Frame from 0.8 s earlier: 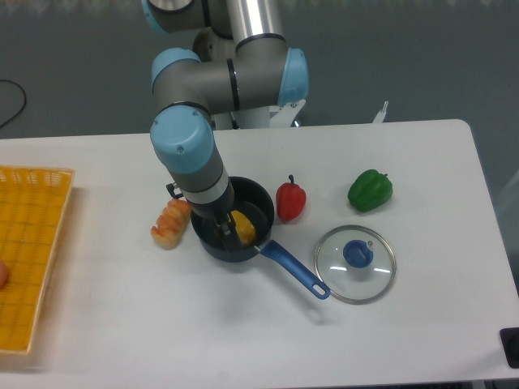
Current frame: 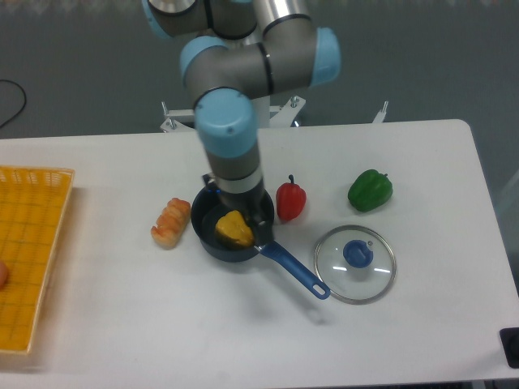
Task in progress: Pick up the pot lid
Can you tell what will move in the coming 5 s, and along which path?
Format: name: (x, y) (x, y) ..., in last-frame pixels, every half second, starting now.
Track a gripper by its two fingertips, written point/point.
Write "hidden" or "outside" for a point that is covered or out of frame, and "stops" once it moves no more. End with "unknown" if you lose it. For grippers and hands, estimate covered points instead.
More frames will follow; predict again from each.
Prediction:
gripper: (255, 240)/(234, 204) (312, 232)/(281, 200) (358, 236)/(323, 207) (374, 261)/(347, 225) (381, 271)/(358, 234) (377, 274)/(353, 238) (375, 276)/(352, 241) (373, 274)/(353, 244) (372, 273)/(353, 245) (371, 272)/(354, 246) (373, 271)/(357, 248)

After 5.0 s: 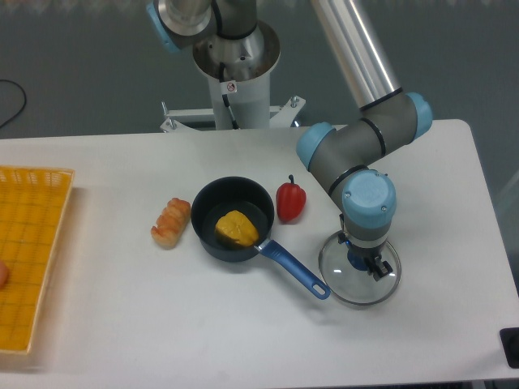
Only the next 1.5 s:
glass pot lid with blue knob: (359, 267) (358, 258) (346, 245) (337, 236)
gripper: (373, 271)/(357, 248) (373, 263)/(357, 239) (367, 253)/(351, 228) (345, 236)/(330, 211)

